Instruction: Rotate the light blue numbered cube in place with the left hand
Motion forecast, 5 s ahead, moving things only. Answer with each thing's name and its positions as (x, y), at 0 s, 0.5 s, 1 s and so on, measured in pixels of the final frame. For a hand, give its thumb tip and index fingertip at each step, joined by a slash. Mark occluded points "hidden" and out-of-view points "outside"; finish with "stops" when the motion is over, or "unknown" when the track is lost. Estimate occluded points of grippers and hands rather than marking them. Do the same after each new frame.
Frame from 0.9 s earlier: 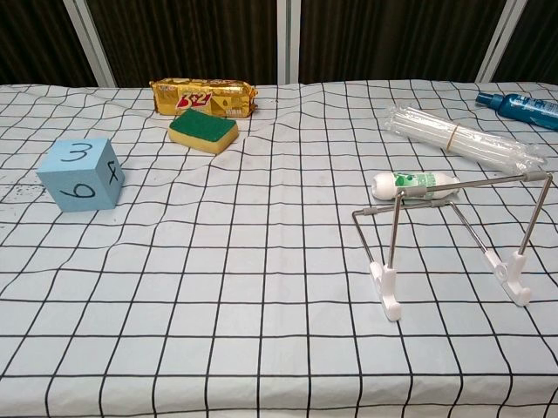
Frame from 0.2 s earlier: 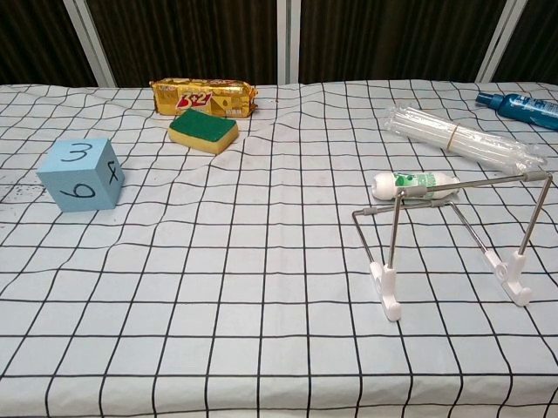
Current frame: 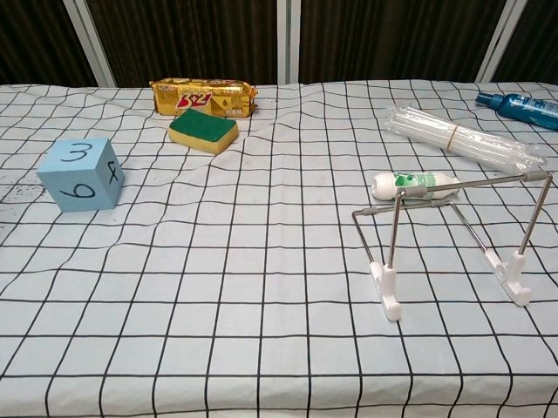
light blue numbered cube: (81, 174) (81, 174) (81, 174) (78, 169) (78, 163) (91, 152) (91, 149) (94, 146) stops
left robot hand: outside (1, 252)/(45, 206) (10, 239)/(75, 193) (0, 228)/(58, 185) (0, 209)/(49, 168) (4, 177)/(57, 141) (9, 161)/(58, 128) (13, 139)/(63, 108) (43, 104)/(81, 74) (72, 117)/(106, 103) (89, 125)/(115, 120)

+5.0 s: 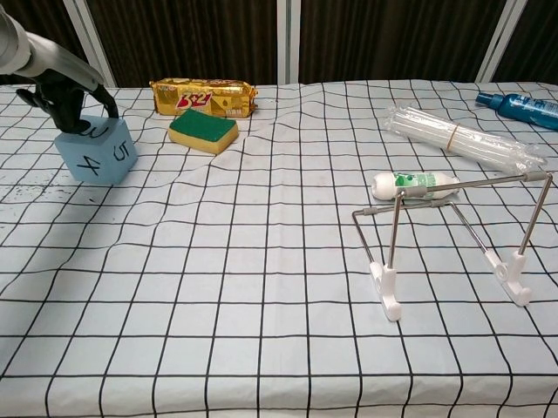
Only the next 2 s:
light blue numbered cube: (96, 150) (94, 162) (83, 172) stops
left robot hand: (89, 125)/(115, 120) (99, 143)/(125, 151) (86, 156)/(109, 170) (52, 121)/(79, 140) outside

